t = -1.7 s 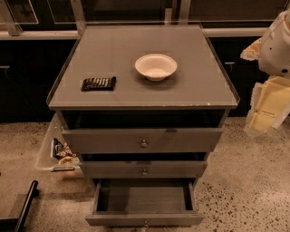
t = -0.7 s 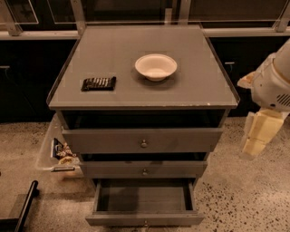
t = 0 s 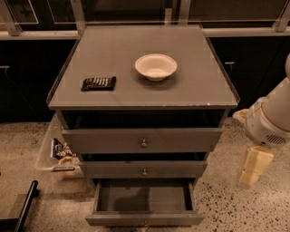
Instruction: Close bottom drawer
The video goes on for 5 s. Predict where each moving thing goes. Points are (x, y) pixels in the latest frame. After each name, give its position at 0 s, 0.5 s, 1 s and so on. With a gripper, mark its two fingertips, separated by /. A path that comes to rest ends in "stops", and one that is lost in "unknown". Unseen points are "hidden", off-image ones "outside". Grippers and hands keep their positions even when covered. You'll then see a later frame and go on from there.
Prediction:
robot gripper: (233, 116)/(244, 186) (235, 131)/(242, 177) (237, 146)/(241, 168) (222, 163)/(224, 180) (214, 177)/(215, 189) (210, 190)/(211, 197) (209, 194)/(210, 200) (205, 193)/(205, 200) (198, 194)/(198, 200) (191, 195)/(192, 201) (185, 197)/(186, 202)

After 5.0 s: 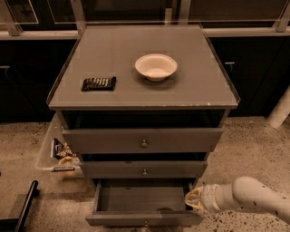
gray bottom drawer: (145, 203) (145, 203) (145, 203) (145, 203) (145, 203) (145, 203) (145, 202) (145, 200) (145, 196) (145, 193) (145, 191)
robot gripper: (185, 197)/(186, 202) (183, 204)/(183, 208) (180, 211)/(181, 215) (177, 217)/(178, 221) (174, 220)/(175, 224) (172, 220)/(173, 224) (172, 219)/(172, 223) (172, 217)/(172, 224) (172, 210)/(173, 227) (173, 204)/(174, 230) (172, 201)/(174, 227)

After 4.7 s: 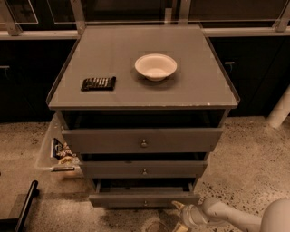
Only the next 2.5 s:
gray bottom drawer: (145, 192) (145, 190) (145, 189) (145, 187) (145, 185) (145, 185)
robot gripper: (173, 202)/(174, 230) (172, 200)/(173, 224) (172, 198)/(172, 216) (172, 195)/(172, 214) (174, 190)/(176, 222) (175, 188)/(177, 224)

